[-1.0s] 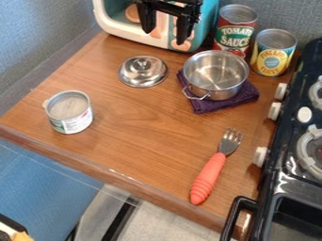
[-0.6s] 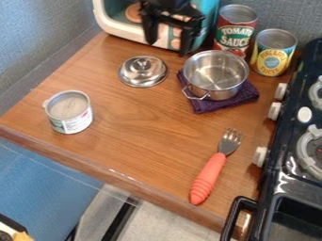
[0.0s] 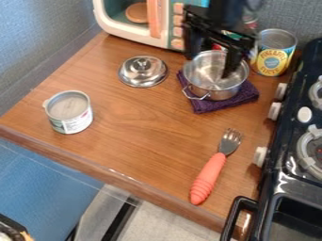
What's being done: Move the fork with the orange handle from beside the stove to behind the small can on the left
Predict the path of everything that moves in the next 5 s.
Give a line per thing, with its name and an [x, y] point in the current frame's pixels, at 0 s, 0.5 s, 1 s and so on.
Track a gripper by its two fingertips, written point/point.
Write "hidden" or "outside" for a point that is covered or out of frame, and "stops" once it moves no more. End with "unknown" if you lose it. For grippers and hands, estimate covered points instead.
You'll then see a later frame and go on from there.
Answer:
fork with orange handle: [215, 167] [215, 167] [215, 167] [215, 167] [215, 166] [208, 138] [175, 92] [109, 58] [76, 63] [72, 73] [75, 77]
black robot gripper: [190, 60]/[224, 78] [204, 101]/[242, 126] [199, 141]/[237, 169] [188, 164]/[226, 188] [188, 177]/[218, 193] [188, 150]/[210, 162] [153, 104]/[173, 115] [84, 67]/[101, 78] [52, 70]/[67, 80] [50, 77]/[63, 87] [50, 79]/[68, 90]

